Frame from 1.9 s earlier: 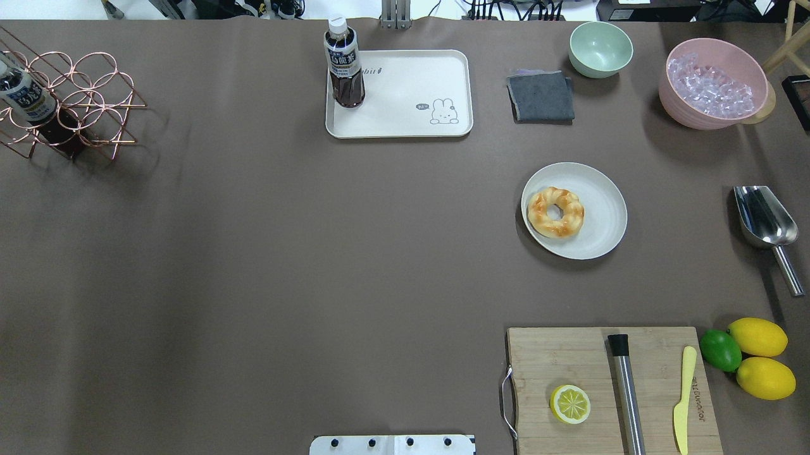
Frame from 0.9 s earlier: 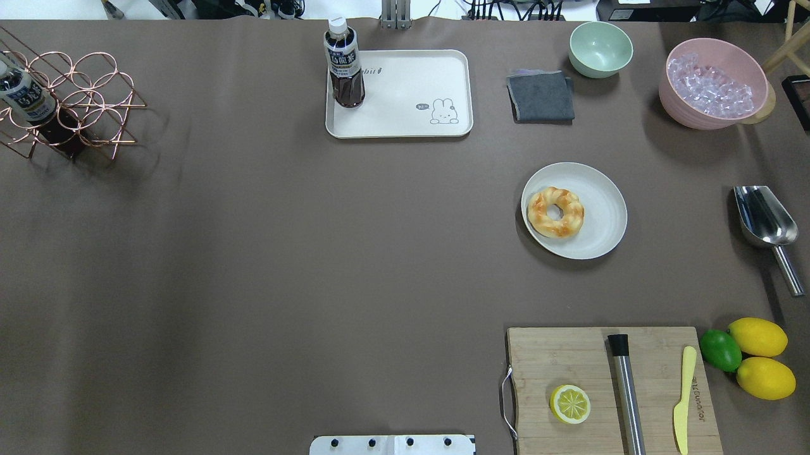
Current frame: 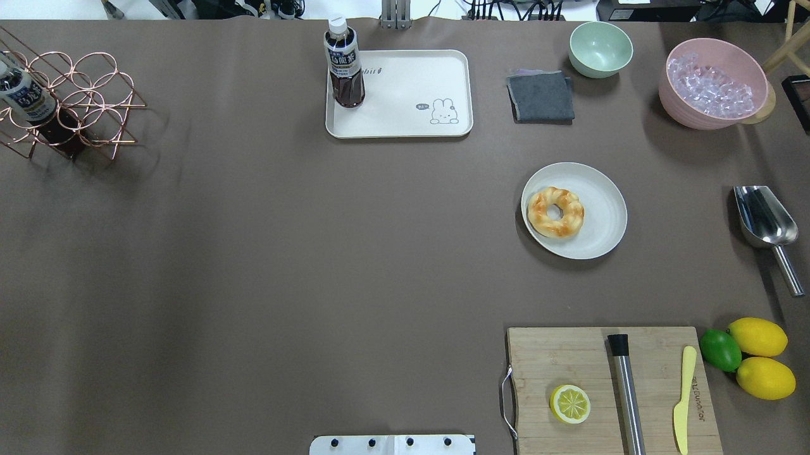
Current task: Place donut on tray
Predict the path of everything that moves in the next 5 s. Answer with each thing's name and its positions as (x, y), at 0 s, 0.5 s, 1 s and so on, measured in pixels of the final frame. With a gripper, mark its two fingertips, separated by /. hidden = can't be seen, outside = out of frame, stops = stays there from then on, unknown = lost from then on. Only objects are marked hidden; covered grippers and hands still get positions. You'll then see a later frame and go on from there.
white round plate: (575, 211) (575, 211) (575, 211) (575, 211) (575, 211) (575, 211) (573, 211) (568, 208) (532, 176) (481, 131) (450, 110)
golden donut: (556, 212) (556, 212) (556, 212) (556, 212) (556, 212) (556, 212) (554, 212) (549, 207) (513, 169) (465, 126) (437, 105)
robot's right gripper: outside (769, 173)/outside (652, 178)/(699, 183) (628, 188)/(671, 195) (612, 194)/(650, 204) (612, 206)/(643, 213) (610, 211)/(627, 216) (610, 211)/(611, 211) (590, 188)/(591, 188) (535, 145)/(536, 145) (492, 114)/(493, 115)

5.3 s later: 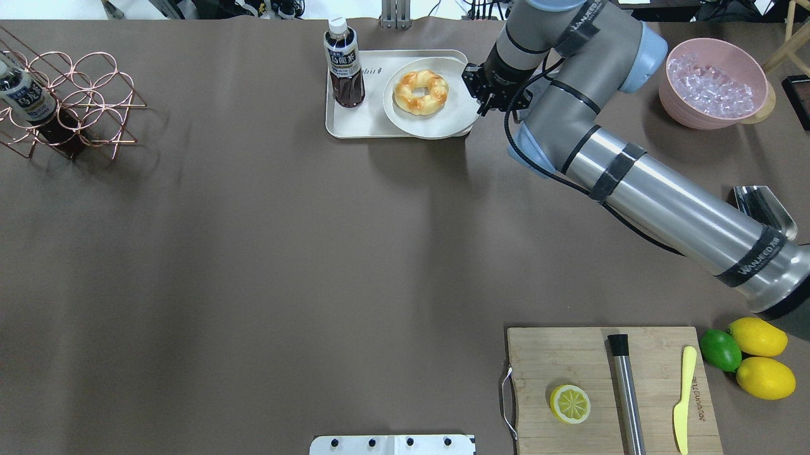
white round plate: (432, 97) (414, 97) stops
golden donut: (420, 92) (404, 92) stops
robot's right gripper: (470, 113)/(471, 113) (455, 112)/(458, 114) (455, 103)/(480, 118) (503, 117)/(543, 138) (625, 161)/(669, 177) (792, 211)/outside outside outside outside outside outside

